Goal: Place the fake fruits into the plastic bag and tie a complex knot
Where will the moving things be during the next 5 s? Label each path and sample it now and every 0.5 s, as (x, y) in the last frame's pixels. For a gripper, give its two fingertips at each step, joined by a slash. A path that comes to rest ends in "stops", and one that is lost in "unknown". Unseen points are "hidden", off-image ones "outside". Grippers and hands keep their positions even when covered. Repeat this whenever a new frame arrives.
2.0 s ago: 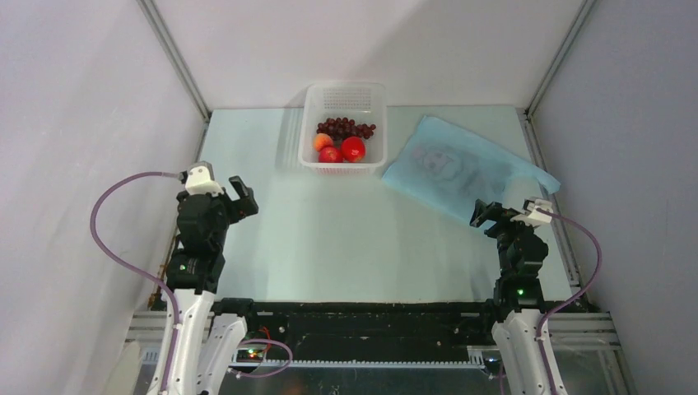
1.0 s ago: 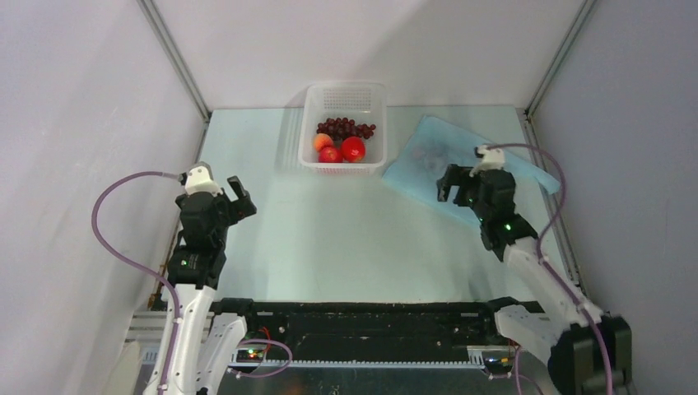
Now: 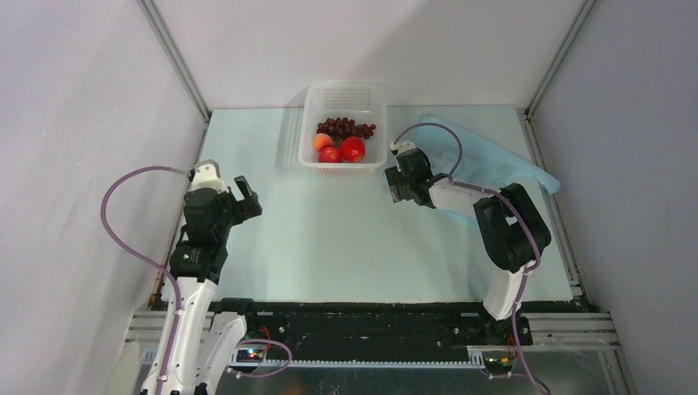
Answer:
light blue plastic bag: (462, 171) (465, 171) (459, 178) (438, 225) (395, 253) (389, 255) (389, 255) (389, 255) (387, 256) (384, 252) (380, 247)
robot's left gripper: (222, 204)/(254, 194) (224, 204)/(255, 194) (224, 204)/(256, 194) (226, 203)/(257, 194) (226, 203)/(258, 194) (229, 203)/(260, 195) (264, 204)/(292, 199) (290, 237)/(311, 229) (301, 236)/(313, 231) (289, 232)/(308, 226) (312, 194)/(338, 191)
robot's right gripper: (397, 192)/(416, 186) (406, 191)/(416, 188) (406, 197)/(406, 197) (382, 251)/(382, 251) (338, 294)/(340, 290) (353, 250)/(373, 238) (421, 242)/(438, 250) (429, 246)/(441, 256) (422, 248)/(430, 256) (423, 248)/(423, 248) (401, 225)/(401, 225)

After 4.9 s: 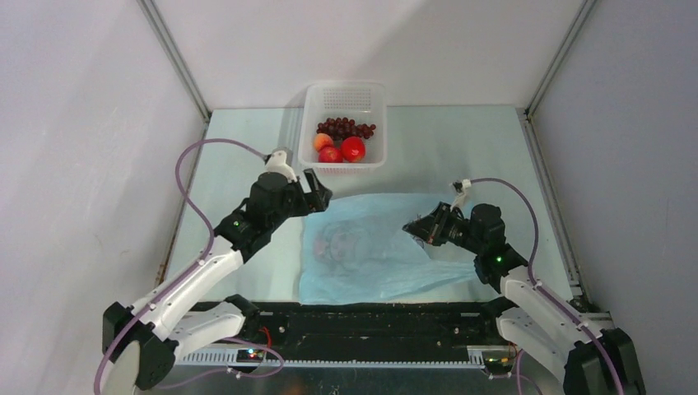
light blue plastic bag: (381, 247) (373, 251) (369, 253) (365, 254) (368, 248) (362, 246) (363, 241) (367, 239) (376, 226) (416, 184) (454, 198)
robot's left gripper: (304, 196)/(330, 192) (358, 208)/(379, 221) (370, 217)/(388, 241) (386, 232)/(387, 233) (375, 219)/(375, 219) (359, 220)/(359, 220) (359, 216)/(359, 216) (360, 215)/(360, 215) (359, 215)/(359, 215) (338, 178)/(361, 211) (333, 161)/(357, 184)
robot's right gripper: (404, 226)/(404, 226) (392, 227)/(392, 227) (389, 227)/(389, 227) (391, 228)/(393, 228) (422, 199)/(436, 200) (451, 199)/(471, 207) (444, 212)/(461, 226) (415, 226)/(430, 236) (406, 228)/(407, 228) (446, 175)/(446, 175) (458, 171)/(458, 171)

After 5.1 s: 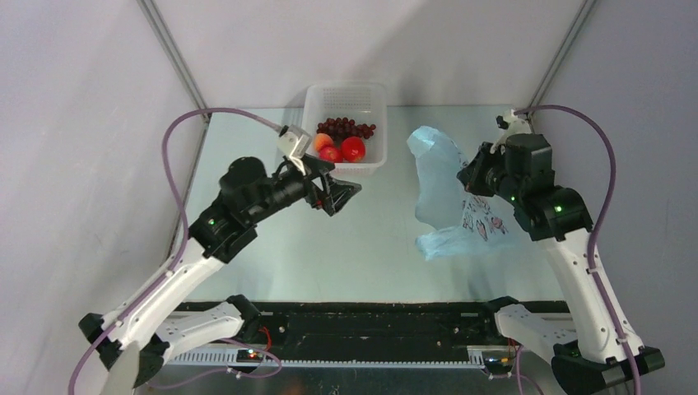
light blue plastic bag: (460, 202) (459, 205) (458, 207) (455, 206) (455, 206) (455, 206) (455, 206) (455, 206) (452, 206) (448, 206) (445, 211)
bright red apple: (353, 150) (353, 150) (353, 150) (353, 150) (353, 150) (354, 150) (351, 125) (348, 123) (399, 177) (422, 192) (421, 192)
robot's left gripper: (335, 164)/(359, 184) (331, 168)/(359, 175) (328, 141)/(357, 140) (338, 138)/(365, 140) (342, 143)/(368, 146) (346, 148)/(366, 149) (346, 130)/(367, 132) (331, 118)/(356, 127) (393, 173)/(411, 194) (408, 184)/(427, 200) (408, 183)/(431, 199)
robot's right gripper: (461, 174)/(461, 174) (467, 180)/(467, 180) (463, 181)/(463, 181) (458, 180)/(458, 180) (457, 180)/(457, 180) (456, 180)/(456, 180) (456, 180)/(456, 180) (455, 180)/(455, 180) (453, 180)/(453, 180) (448, 182)/(448, 182) (445, 182)/(445, 182)

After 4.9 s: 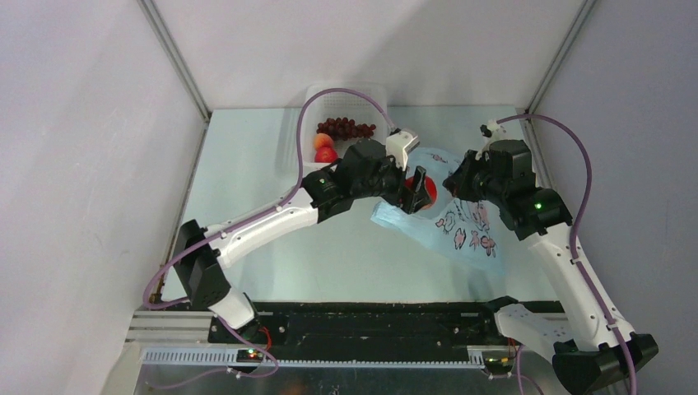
round red fruit: (326, 157) (326, 157) (326, 157) hidden (326, 157) (326, 157) (329, 156) (332, 155) (337, 142) (345, 126) (383, 159)
robot's left gripper: (409, 183)/(431, 199) (406, 185)/(430, 202) (397, 174)/(417, 200) (337, 138)/(365, 149) (318, 128)/(346, 128) (321, 142)/(345, 143) (318, 151)/(342, 150) (320, 157)/(341, 157) (322, 154)/(343, 154) (330, 119)/(353, 119) (387, 151)/(404, 165)

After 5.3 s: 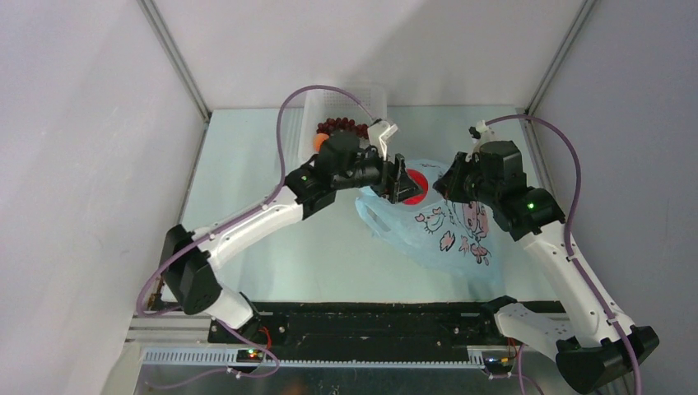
robot's left gripper: (407, 177)/(423, 190) (400, 186)/(418, 196) (407, 193)/(427, 208) (407, 193)/(427, 209) (389, 179)/(409, 201) (333, 141)/(362, 149) (310, 135)/(336, 135) (316, 134)/(338, 134) (313, 138)/(338, 138) (316, 142)/(341, 143) (320, 144)/(336, 145)

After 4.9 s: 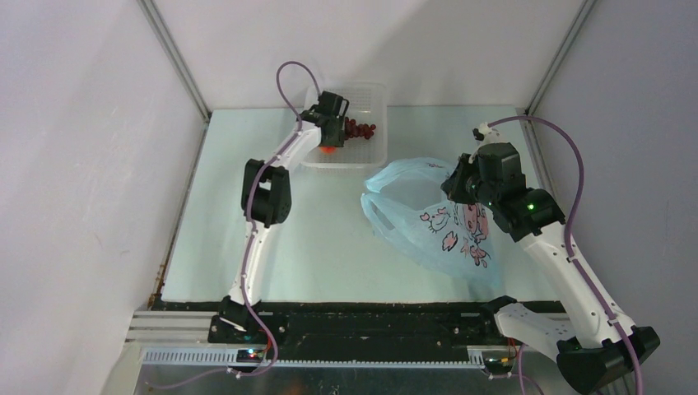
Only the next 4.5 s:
orange peach: (328, 144) (326, 150) hidden (391, 168) (417, 192) hidden hidden hidden hidden hidden
robot's left gripper: (320, 144)/(336, 144) (320, 147)/(337, 147) (324, 136)/(344, 137) (392, 177)/(406, 187) (408, 192)/(423, 202) (416, 199)/(436, 216) (415, 203)/(434, 221) (407, 181)/(425, 202) (360, 146)/(388, 157) (323, 132)/(350, 123)

